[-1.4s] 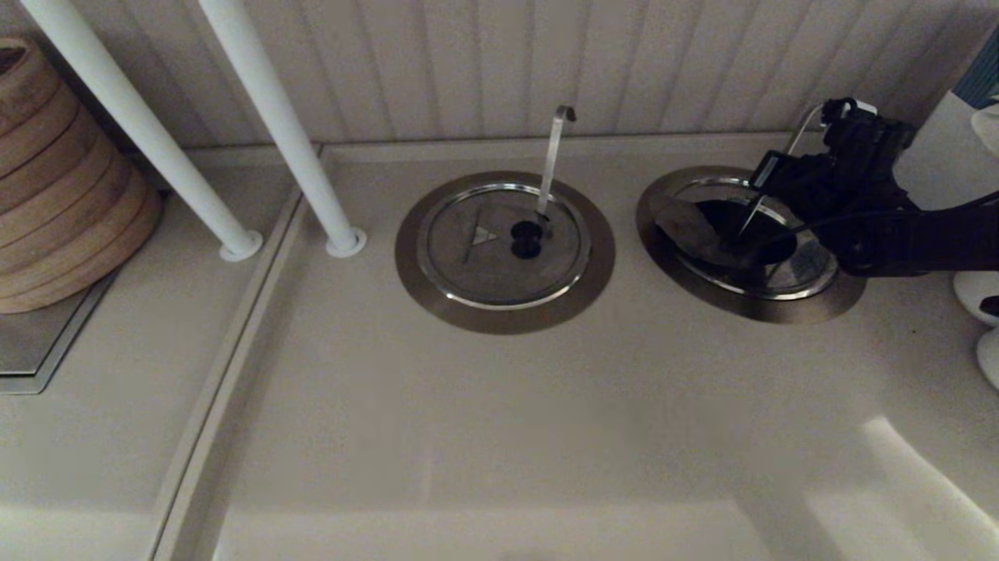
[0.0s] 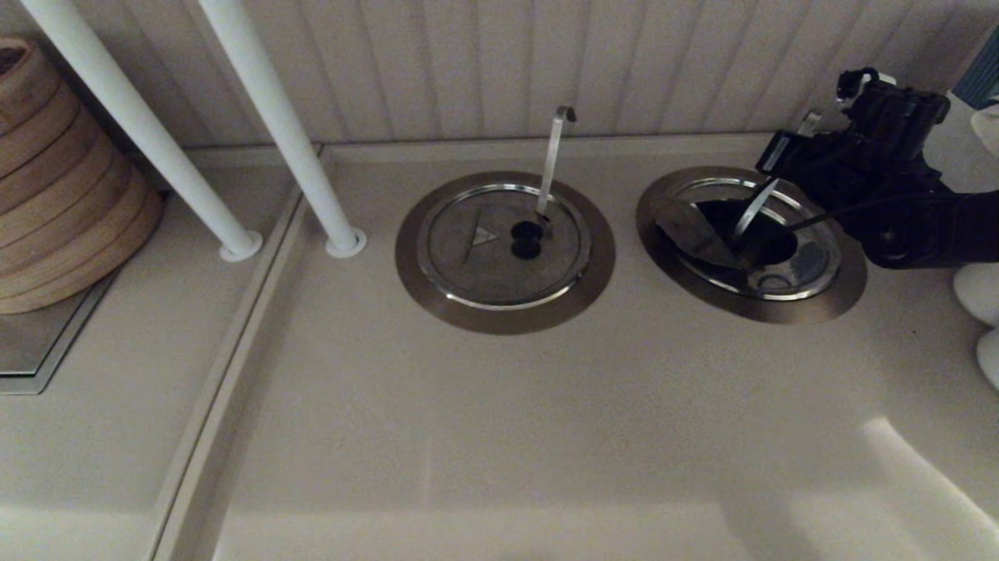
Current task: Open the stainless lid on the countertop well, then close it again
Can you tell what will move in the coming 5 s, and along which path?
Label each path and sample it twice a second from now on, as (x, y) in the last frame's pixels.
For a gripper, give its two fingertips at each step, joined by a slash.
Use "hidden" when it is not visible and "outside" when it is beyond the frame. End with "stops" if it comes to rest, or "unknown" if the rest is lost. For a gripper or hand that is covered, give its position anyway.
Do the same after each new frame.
steel ladle with hooked handle: (770, 184) (770, 184) (771, 184) (771, 184) (771, 185) (770, 187) (770, 188) (770, 186) (770, 183) (776, 174) (784, 162)
robot's right gripper: (779, 143)/(780, 143) (774, 157)/(776, 157) (762, 146)/(797, 155) (757, 150)/(807, 161) (752, 158)/(801, 168) (748, 165)/(794, 175) (742, 171)/(786, 182) (746, 162)/(785, 173) (765, 164)/(766, 165) (763, 162)/(765, 162) (786, 129)/(788, 129)

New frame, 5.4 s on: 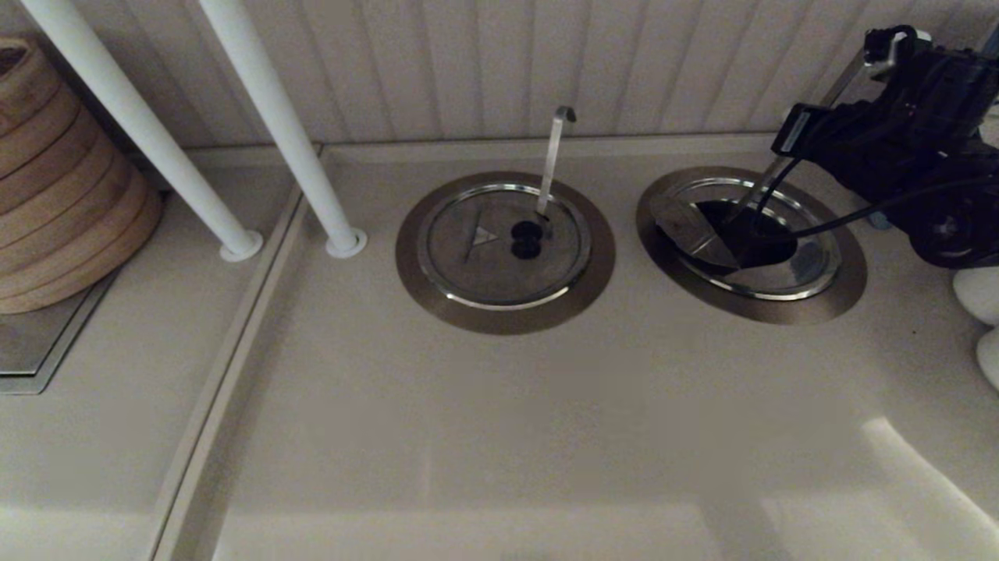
steel ladle with hooked handle: (788, 153) (797, 167) (807, 179) (797, 164) (793, 168) (804, 177) (797, 167) (791, 165) (793, 176) (793, 184) (786, 185)
robot's right gripper: (791, 114)/(793, 115) (794, 131)/(796, 131) (805, 141)/(807, 141) (806, 122)/(807, 122) (784, 132)/(785, 133) (805, 148)/(807, 148) (802, 121)/(804, 121) (775, 138)/(777, 139) (793, 153)/(795, 153) (785, 161)/(787, 161) (772, 170)/(773, 170)

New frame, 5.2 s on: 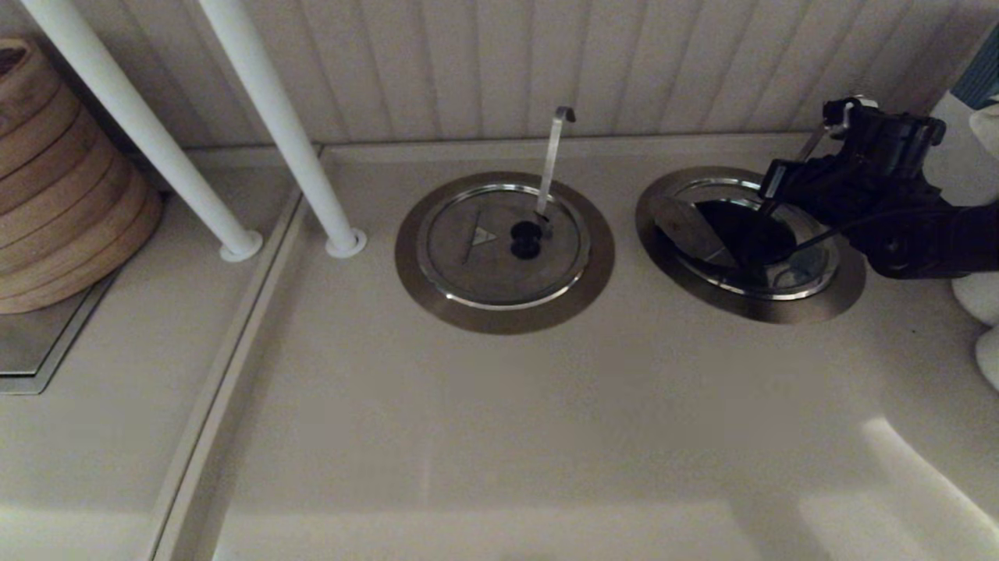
robot's right gripper: (770, 171)/(773, 171) (758, 163)/(799, 168) (752, 157)/(802, 163) (763, 155)/(815, 161) (762, 162)/(817, 162) (699, 187)/(752, 179) (651, 217)/(710, 191) (640, 241)/(696, 212) (653, 257)/(706, 225) (659, 260)/(711, 231) (675, 244)/(729, 217)

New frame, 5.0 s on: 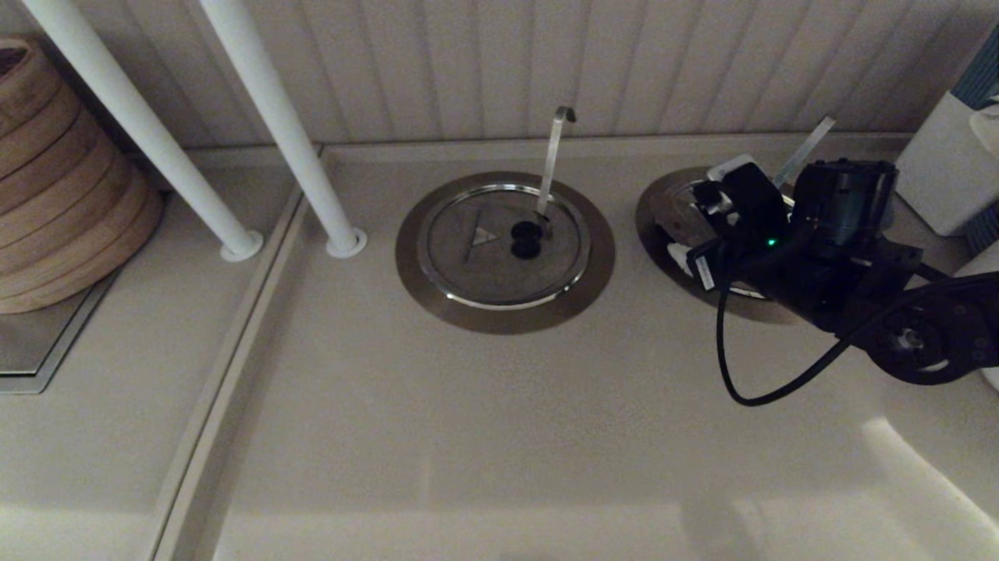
stainless hinged lid with black knob: (699, 228) (721, 226) (732, 230) (742, 233) (751, 237) stops
robot's right gripper: (675, 244)/(729, 217) (695, 218)/(752, 194) (732, 194)/(794, 171) (786, 168)/(855, 146) (818, 156)/(891, 135) (824, 146)/(896, 131) (936, 127)/(973, 125) outside outside outside outside

